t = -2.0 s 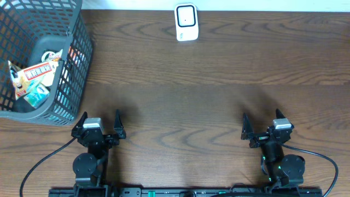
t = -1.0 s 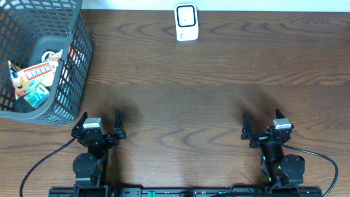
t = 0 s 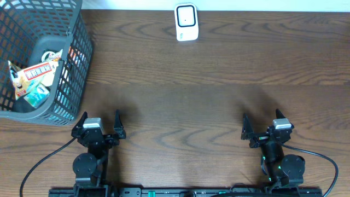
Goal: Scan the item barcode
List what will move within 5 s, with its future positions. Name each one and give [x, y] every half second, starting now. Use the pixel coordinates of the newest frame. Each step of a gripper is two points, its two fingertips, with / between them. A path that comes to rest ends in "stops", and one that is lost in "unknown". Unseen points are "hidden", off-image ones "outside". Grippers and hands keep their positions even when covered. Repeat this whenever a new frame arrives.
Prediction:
robot's left gripper: [87, 112]/[116, 111] [87, 112]/[116, 111] [95, 103]/[124, 107] [65, 103]/[102, 108] [86, 39]/[121, 46] outside outside/[26, 16] outside/[32, 36] [24, 47]/[50, 57] [32, 56]/[54, 70] [38, 70]/[48, 77]

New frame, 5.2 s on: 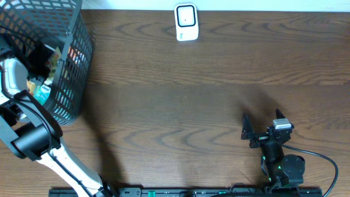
yellow snack bag with blue edges: [39, 71] [46, 51] [65, 26] [119, 19] [196, 57] [221, 76] [223, 77] [223, 78] stops
robot's left gripper: [40, 70]/[45, 73] [15, 23]/[21, 25] outside [130, 2]/[134, 0] [202, 56]/[207, 54] [214, 67]/[226, 64] [213, 58]/[215, 58] [210, 84]/[212, 84] [213, 76]/[215, 77] [224, 58]/[226, 58] [218, 70]/[222, 72]

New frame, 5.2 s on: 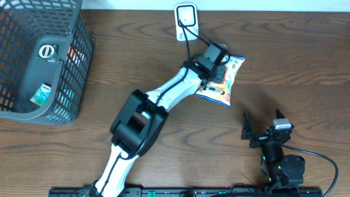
robot's left gripper: [213, 67]/[219, 69] [202, 75]/[211, 79] [211, 91]/[222, 94] [210, 86]/[220, 89] [215, 69]/[225, 72] [219, 82]/[230, 86] [211, 58]/[225, 63] outside/[164, 1] [4, 13]/[40, 4] [1, 67]/[28, 50] [27, 93]/[48, 75]

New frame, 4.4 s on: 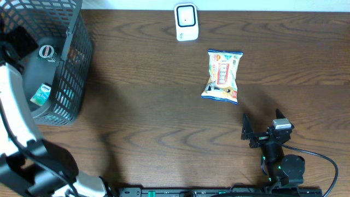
small teal tissue pack: [41, 95] [41, 95] [43, 93] [43, 93] hidden [112, 17] [179, 49] [198, 77] stops
robot's left gripper: outside/[26, 42] [22, 90]/[43, 71] [40, 97]/[56, 84] [45, 90]/[46, 89] [7, 49]/[8, 47] [116, 15]/[117, 15] [182, 48]/[183, 49] [201, 73]/[207, 76] [197, 59]/[210, 66] [71, 7]/[108, 7] outside/[12, 37]

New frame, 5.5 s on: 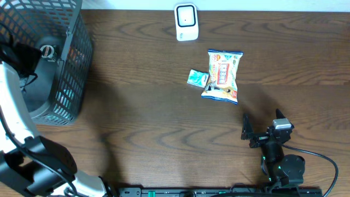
soft teal pouch: [64, 97] [64, 97] [64, 97] [63, 97] [62, 87] [59, 61] [57, 34] [91, 24] [151, 39] [168, 59] [182, 74]
robot's left gripper: [22, 87]/[36, 61] [27, 96]/[44, 73] [39, 103]/[60, 87] [55, 109]/[71, 99] [63, 106]/[64, 105] [39, 66]/[42, 64] outside [107, 7]/[110, 6] [168, 47]/[171, 47] [179, 69]/[181, 70] [177, 71]/[193, 73]

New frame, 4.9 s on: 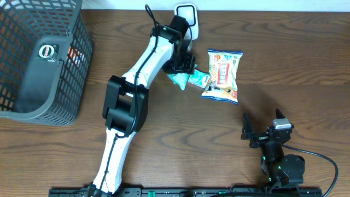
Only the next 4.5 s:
robot's left gripper: [178, 70]/[193, 73] [152, 25]/[172, 26] outside [6, 34]/[19, 18] [48, 50]/[60, 37] [61, 55]/[73, 44] [61, 56]/[73, 45] [62, 58]/[72, 49] [51, 49]/[63, 40] [66, 57]/[78, 47]

